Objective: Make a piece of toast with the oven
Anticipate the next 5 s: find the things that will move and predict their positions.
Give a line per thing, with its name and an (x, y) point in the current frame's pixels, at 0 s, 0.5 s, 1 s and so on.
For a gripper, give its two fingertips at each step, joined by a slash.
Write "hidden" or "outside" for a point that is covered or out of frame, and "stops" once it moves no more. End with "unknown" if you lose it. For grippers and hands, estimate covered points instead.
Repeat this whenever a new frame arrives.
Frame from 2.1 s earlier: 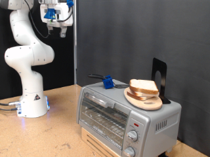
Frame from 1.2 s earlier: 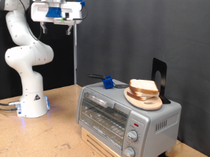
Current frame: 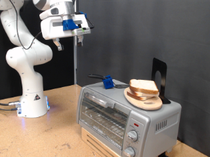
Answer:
glass oven door with handle: (102, 119) (102, 119) (102, 119) (102, 119) (102, 119) (102, 119) (102, 119) (102, 119) (100, 119) (94, 123) (89, 128)
gripper: (63, 50)/(79, 47) (67, 55)/(84, 48) (68, 61)/(87, 53) (71, 72)/(90, 64) (72, 78)/(90, 70) (71, 90)/(89, 83) (74, 100)/(93, 93) (79, 100)/(96, 91) (69, 104)/(88, 97) (54, 109)/(74, 103) (39, 117)/(60, 112)

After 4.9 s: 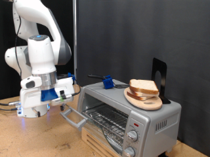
glass oven door with handle: (90, 127) (86, 132) (83, 139) (82, 144) (81, 146) (81, 149) stops
gripper: (41, 115)/(62, 110) (33, 122)/(54, 117) (26, 130)/(48, 127) (26, 140)/(48, 137) (24, 144)/(46, 140) (17, 139)/(38, 135) (21, 133)/(42, 126) (48, 117)/(63, 101) (47, 118)/(62, 102) (50, 110)/(65, 93) (64, 103)/(77, 84)

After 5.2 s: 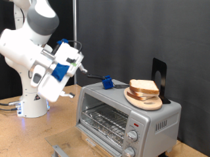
gripper: (74, 95)/(85, 76) (92, 79)/(100, 61) (104, 66)/(106, 48) (109, 53)/(108, 39) (107, 53)/(104, 44) (105, 51)/(102, 45) (107, 54)/(103, 49) (106, 62)/(104, 56) (106, 72)/(104, 66) (107, 78)/(104, 73) (107, 82)/(104, 76)

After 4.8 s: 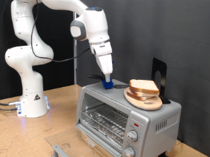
gripper: (108, 81)/(104, 75) (107, 84)/(104, 78) (108, 86)/(105, 80) (109, 85)/(107, 80) (109, 85)/(108, 81) (110, 84)/(108, 80) (111, 86)/(108, 80) (112, 86)/(108, 79) (110, 86)/(107, 78) (110, 86)/(106, 78) (109, 84)/(107, 80)

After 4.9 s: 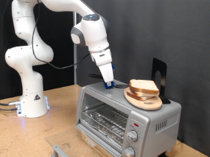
spatula with blue grip block: (110, 82) (110, 82) (110, 83) (110, 83) (109, 83) (109, 83) (109, 83) (109, 83) (109, 83) (110, 78) (111, 72)
gripper: (109, 85)/(107, 80) (109, 85)/(107, 80) (109, 85)/(106, 79) (108, 86)/(105, 79) (107, 87)/(104, 81) (108, 87)/(105, 81) (109, 87)/(106, 81) (109, 87)/(106, 81) (108, 86)/(107, 83) (109, 83)/(108, 80) (106, 73)/(104, 70)

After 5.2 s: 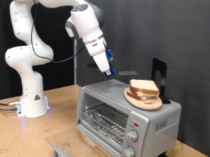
spatula with blue grip block: (111, 70) (103, 69) (83, 76) (84, 76) (92, 78) (98, 81) (103, 84) stops
gripper: (109, 73)/(108, 70) (100, 74)/(102, 70) (78, 81)/(82, 77) (78, 81)/(81, 76) (86, 82)/(89, 77) (95, 85)/(97, 80) (97, 88)/(100, 84) stops

